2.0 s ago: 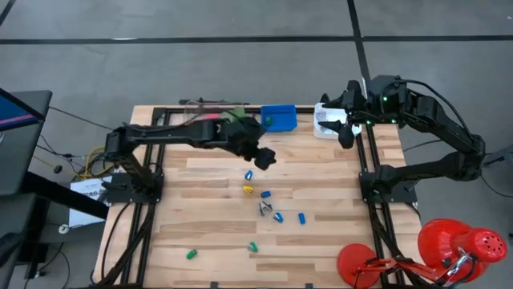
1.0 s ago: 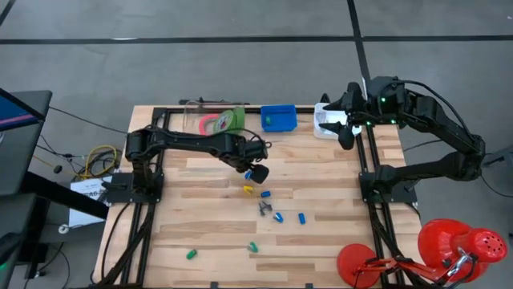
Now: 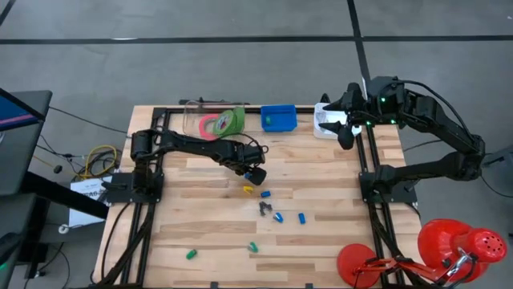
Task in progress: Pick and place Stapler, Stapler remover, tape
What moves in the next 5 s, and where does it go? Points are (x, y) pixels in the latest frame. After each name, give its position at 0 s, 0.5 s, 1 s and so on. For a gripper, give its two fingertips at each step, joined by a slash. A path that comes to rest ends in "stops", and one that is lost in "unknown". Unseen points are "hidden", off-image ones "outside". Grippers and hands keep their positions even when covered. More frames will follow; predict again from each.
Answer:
blue wire nut: (248, 175) hidden hidden hidden hidden hidden (266, 106) (270, 102) (272, 104) (274, 120) (275, 126)
robot's left gripper: (243, 170)/(254, 177) (243, 173)/(253, 179) (246, 175)/(251, 178) (248, 176)/(252, 178) (259, 155)/(263, 157) (263, 122)/(267, 124) (266, 105)/(269, 107) (270, 103)/(273, 105) (271, 103)/(274, 106) (273, 107)/(279, 112) (277, 125)/(276, 135)

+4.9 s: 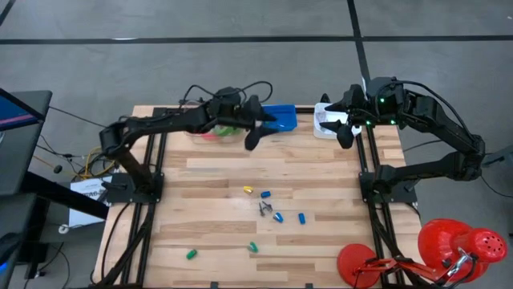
yellow wire nut: (248, 189) (248, 189) (248, 189) (248, 189) (248, 189) (248, 189) (247, 190) (247, 190) (247, 189) (250, 185) (256, 173)
robot's left gripper: (277, 121)/(278, 131) (269, 142)/(268, 152) (254, 178)/(250, 188) (252, 181)/(247, 192) (255, 180)/(250, 194) (253, 185)/(248, 197) (251, 187)/(247, 196) (250, 187)/(248, 194) (250, 188)/(248, 193) (252, 185)/(251, 189) (258, 170)/(257, 175)

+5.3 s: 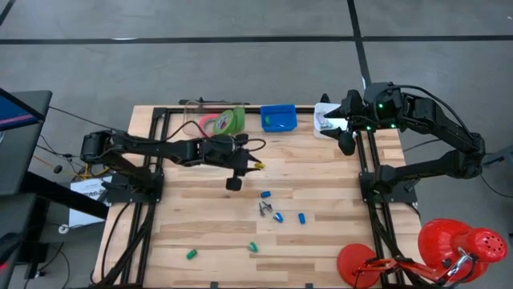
yellow wire nut: (260, 165) (260, 132) (256, 108) (264, 101) (270, 102) (272, 105) (273, 106) (271, 102) (271, 103) (271, 103) (279, 114)
robot's left gripper: (261, 163)/(260, 168) (260, 130)/(261, 135) (254, 105)/(255, 110) (263, 99)/(265, 104) (274, 100)/(275, 105) (275, 106)/(276, 111) (273, 104)/(274, 108) (271, 102)/(273, 106) stops

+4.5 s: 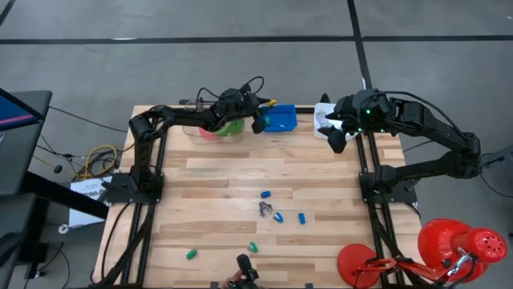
yellow wire nut: (271, 103) (279, 114) (286, 124) stops
robot's left gripper: (271, 102)/(273, 107) (271, 100)/(275, 109) (275, 121)/(277, 132) (274, 152)/(275, 164) (268, 163)/(270, 180) (267, 174)/(267, 191) (265, 177)/(268, 193) (263, 183)/(267, 197) (263, 182)/(268, 196) (265, 185)/(268, 199) (262, 179)/(265, 195)

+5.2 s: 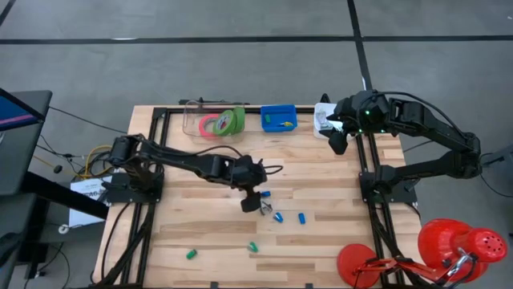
blue wire nut: (265, 194) hidden hidden hidden hidden hidden hidden hidden (268, 180) (267, 151) (267, 129)
robot's left gripper: (260, 180)/(263, 195) (258, 185)/(261, 200) (260, 183)/(264, 198) (263, 185)/(268, 200) (264, 189)/(267, 200) (265, 193)/(266, 200) (265, 194)/(266, 199) (265, 190)/(266, 194) (268, 180)/(269, 183) (268, 151)/(269, 155) (263, 119)/(265, 122)

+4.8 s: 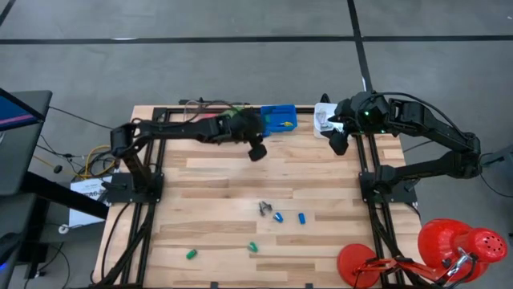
blue wire nut: (266, 134) (269, 122) (271, 109) (271, 116) (270, 122) stops
robot's left gripper: (265, 133)/(266, 136) (266, 100)/(268, 103) (271, 109)/(272, 111) (271, 111)/(272, 113) (270, 109)/(274, 116) (264, 115)/(268, 126) (258, 134)/(259, 146) (241, 177)/(236, 189) (238, 189)/(234, 200) (240, 179)/(237, 190) (241, 169)/(239, 180)
robot's right gripper: (321, 133)/(327, 121) (320, 132)/(328, 121) (319, 131)/(327, 120) (320, 130)/(328, 119) (320, 130)/(328, 119) (320, 131)/(328, 119) (320, 131)/(327, 120) (318, 138)/(325, 126) (318, 147)/(323, 133) (316, 177)/(317, 162) (310, 201)/(309, 185)

